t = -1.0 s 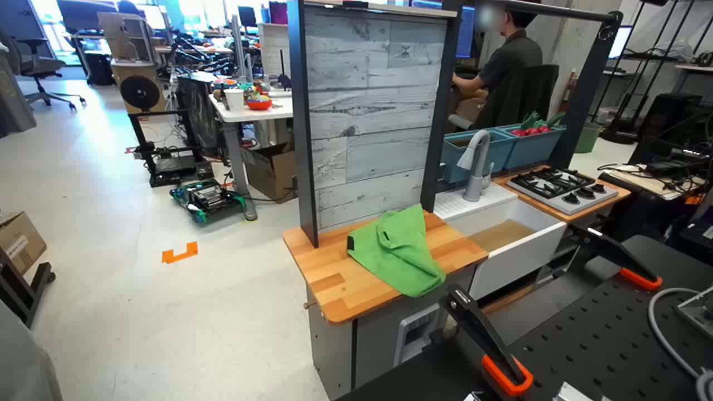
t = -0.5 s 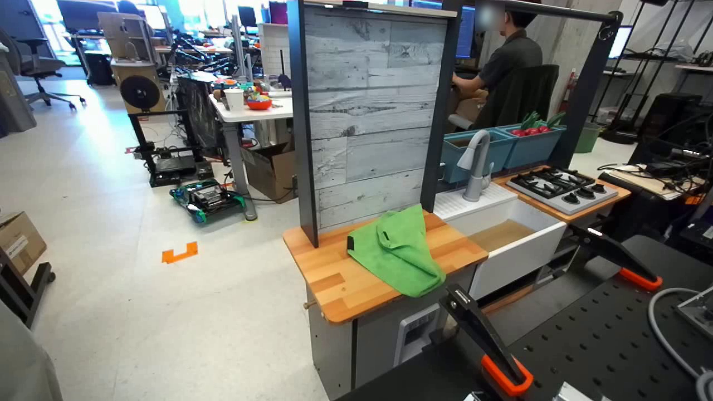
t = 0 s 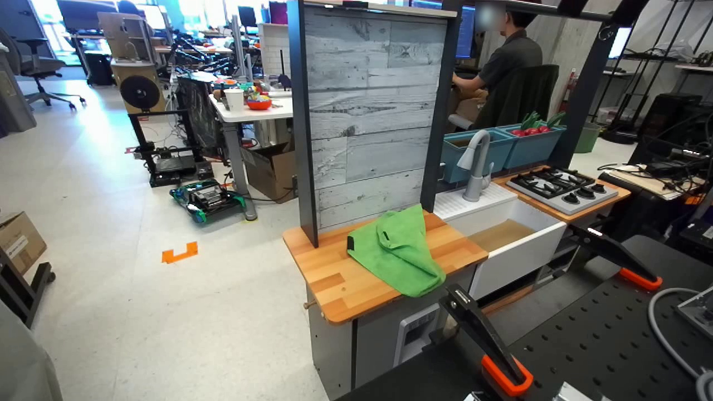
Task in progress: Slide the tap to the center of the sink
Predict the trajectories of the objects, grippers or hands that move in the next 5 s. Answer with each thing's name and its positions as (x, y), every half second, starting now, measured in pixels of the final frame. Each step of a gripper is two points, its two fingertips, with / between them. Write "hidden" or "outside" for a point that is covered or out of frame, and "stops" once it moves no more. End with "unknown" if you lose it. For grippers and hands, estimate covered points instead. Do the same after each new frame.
gripper: (620, 21)/(572, 13) (563, 64)/(512, 59) (522, 88)/(475, 82) (496, 122)/(456, 113) (500, 134)/(463, 126) (496, 140)/(461, 131) (492, 146)/(463, 139) (479, 151)/(469, 148) (478, 151)/(469, 148) (480, 151)/(471, 149) (490, 153)/(481, 151)

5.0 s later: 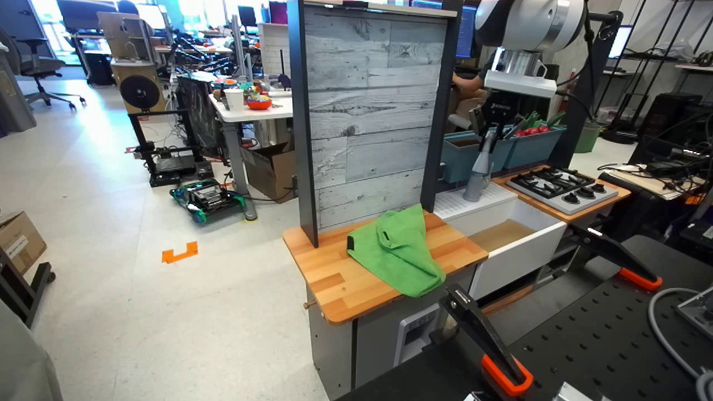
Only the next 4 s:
gripper: (490, 153)/(481, 151) (502, 153)/(492, 152) (504, 153)/(496, 152) (514, 154)/(499, 153) (533, 149)/(502, 149) (533, 149)/(501, 149) (532, 149)/(501, 149) (534, 145)/(502, 145) (548, 129)/(513, 129)

